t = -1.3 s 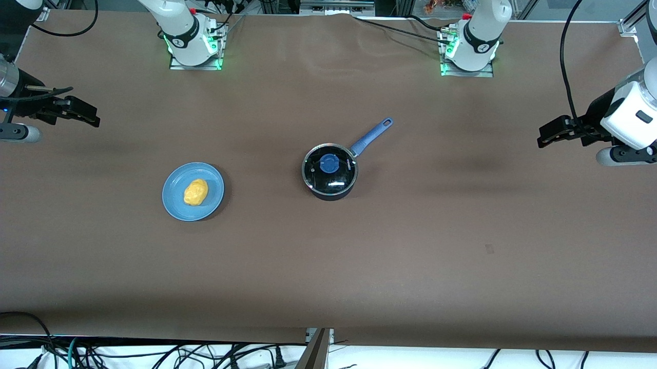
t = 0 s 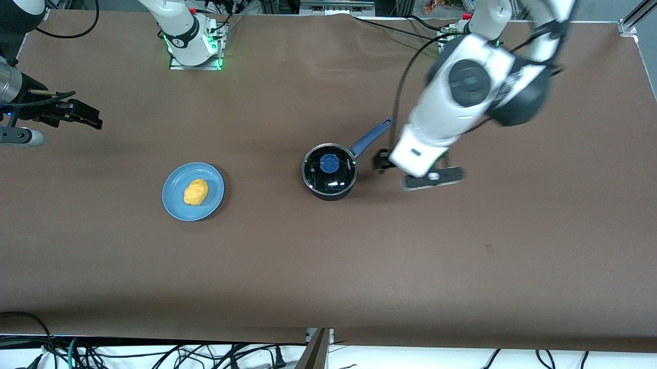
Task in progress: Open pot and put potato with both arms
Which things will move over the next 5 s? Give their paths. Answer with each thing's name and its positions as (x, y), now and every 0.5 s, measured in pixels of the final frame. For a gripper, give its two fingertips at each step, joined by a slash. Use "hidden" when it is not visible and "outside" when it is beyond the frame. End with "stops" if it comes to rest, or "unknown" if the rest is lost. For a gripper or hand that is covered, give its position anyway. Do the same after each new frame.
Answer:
glass lid with blue knob: (330, 169) (330, 169) (330, 169) (330, 170) (330, 171) (331, 172) (396, 202) (477, 212) (487, 212) stops
yellow potato: (196, 192) (196, 192) (196, 192) (196, 192) (196, 192) (196, 192) (196, 192) (196, 192) (195, 191) (197, 189) (218, 180)
robot's left gripper: (382, 170)/(415, 165) (328, 169)/(359, 167) (314, 162)/(343, 162) (315, 163)/(342, 164) (320, 165)/(338, 165) (321, 167)/(340, 167) (382, 192)/(402, 194) (479, 207)/(498, 214) (485, 205)/(502, 210) (486, 206)/(508, 212) (515, 178)/(548, 186)
robot's right gripper: (60, 124)/(99, 126) (60, 123)/(99, 125) (61, 122)/(100, 124) (62, 121)/(100, 123) (65, 120)/(103, 122) (72, 118)/(110, 119) (110, 149)/(146, 150) (157, 185)/(185, 192) (176, 191)/(199, 200) (185, 190)/(201, 197) (209, 179)/(225, 188)

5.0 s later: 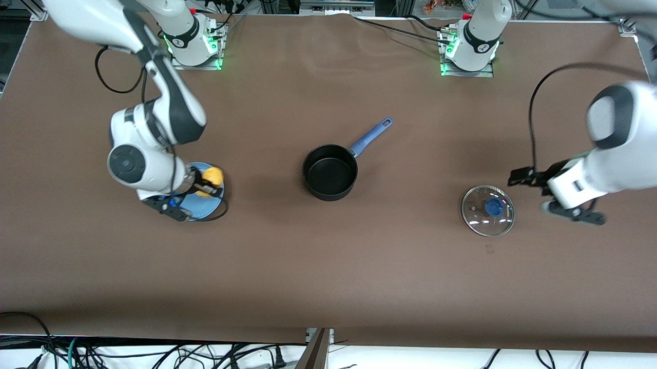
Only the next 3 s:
yellow potato: (209, 181) (296, 166) (330, 168) stops
robot's left gripper: (511, 182)/(543, 190) (551, 158)/(591, 167) (556, 142)/(597, 146) stops
robot's right gripper: (203, 181)/(220, 189) (288, 163)/(301, 177) (322, 165)/(335, 177) (321, 166)/(338, 182) (303, 165)/(325, 182) (199, 158)/(231, 171) (80, 162)/(118, 164)

